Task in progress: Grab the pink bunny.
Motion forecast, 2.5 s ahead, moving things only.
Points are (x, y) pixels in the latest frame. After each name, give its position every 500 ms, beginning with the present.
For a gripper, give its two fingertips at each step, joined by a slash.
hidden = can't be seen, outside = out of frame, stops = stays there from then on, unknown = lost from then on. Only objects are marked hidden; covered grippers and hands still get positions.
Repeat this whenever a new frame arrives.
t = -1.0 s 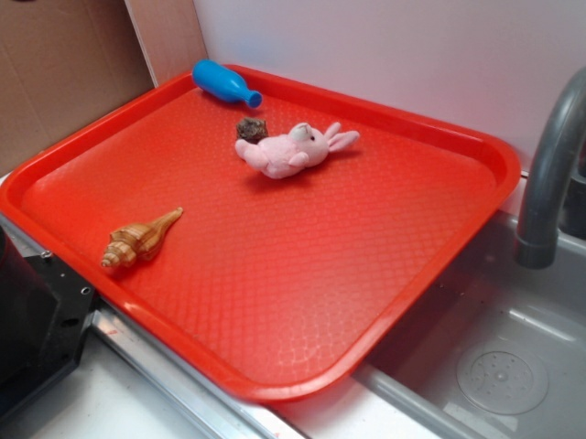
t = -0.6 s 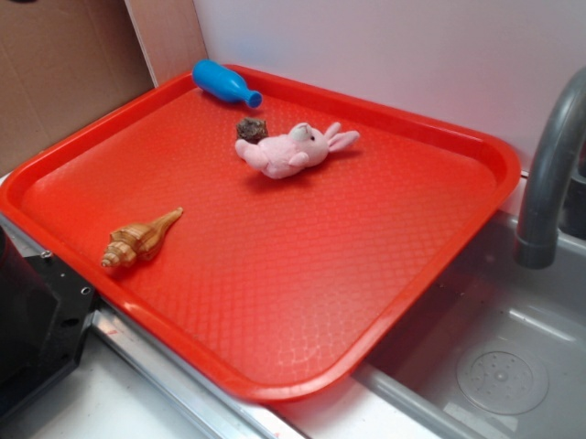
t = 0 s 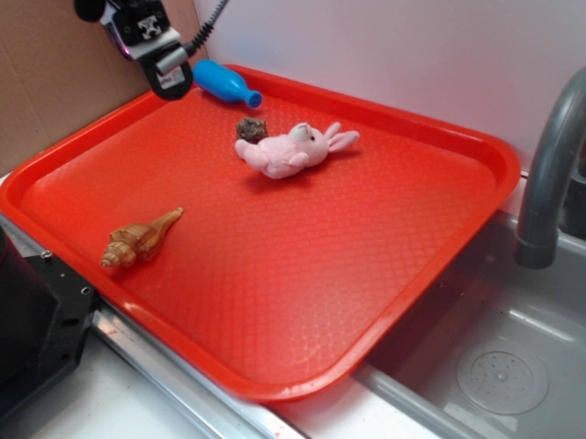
pink plush bunny: (291, 152) (291, 152) (291, 152) (295, 149) (274, 138) (229, 114)
robot's right gripper: (154, 62)/(187, 88) (156, 62)/(188, 88) (259, 89)/(272, 131) (304, 137)/(317, 169) (301, 147)/(316, 169) (251, 111)/(274, 137)

